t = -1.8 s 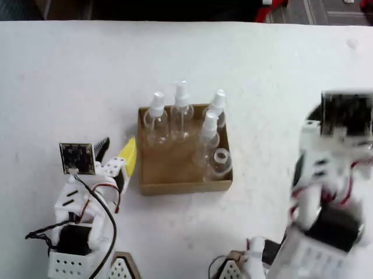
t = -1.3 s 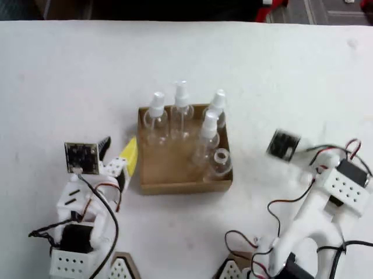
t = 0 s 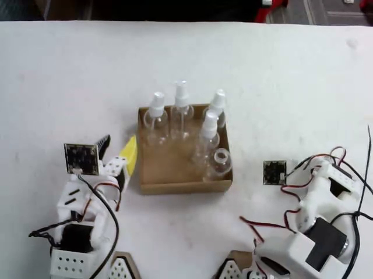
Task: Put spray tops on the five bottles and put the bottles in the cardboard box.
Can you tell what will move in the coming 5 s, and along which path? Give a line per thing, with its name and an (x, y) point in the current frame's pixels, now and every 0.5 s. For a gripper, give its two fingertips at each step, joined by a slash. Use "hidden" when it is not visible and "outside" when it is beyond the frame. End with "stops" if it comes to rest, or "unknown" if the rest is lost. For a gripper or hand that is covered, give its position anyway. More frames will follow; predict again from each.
white spray top: hidden hidden hidden hidden hidden hidden hidden (295, 121) (312, 115) (256, 106) (260, 108)
right gripper: (307, 208)/(313, 192) (301, 196)/(311, 181) (294, 176)/(312, 171) (297, 176)/(309, 170) (294, 176)/(301, 169) (294, 176)/(300, 169) (296, 166)/(303, 158) (291, 136)/(303, 128) (302, 102)/(321, 101) (245, 90)/(269, 91) (248, 94)/(272, 95)

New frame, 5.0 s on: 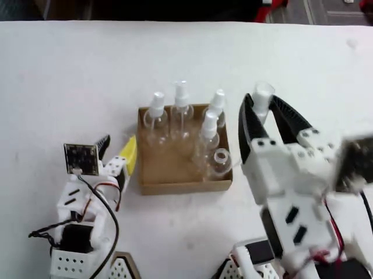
white spray top: (260, 108) (258, 112) (251, 115) (241, 112) (229, 104) (226, 117) (224, 132) (222, 143) (223, 144) (225, 147) (225, 149)
right gripper: (248, 94)/(272, 95) (246, 98)/(270, 99) (240, 101)/(263, 101) (230, 98)/(251, 97) (218, 91)/(237, 90) (216, 106)/(233, 105) (214, 122)/(230, 121) (213, 133)/(228, 132) (214, 133)/(233, 131) (218, 135)/(244, 129) (230, 138)/(253, 132)

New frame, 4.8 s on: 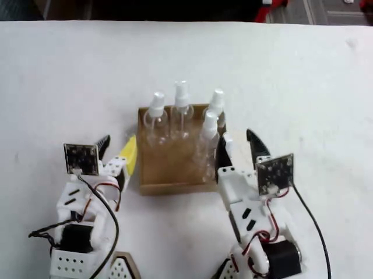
left gripper: (109, 135)/(135, 135) (104, 140)/(122, 140) (100, 146)/(109, 146) (98, 156)/(102, 157) (101, 174)/(105, 175) (103, 188)/(107, 189) (100, 188)/(104, 188) stops
right gripper: (221, 136)/(248, 129) (242, 141)/(260, 137) (262, 146)/(272, 145) (272, 156)/(278, 157) (269, 175)/(274, 176) (266, 191)/(270, 192) (265, 192)/(269, 193) (260, 192)/(264, 193) stops

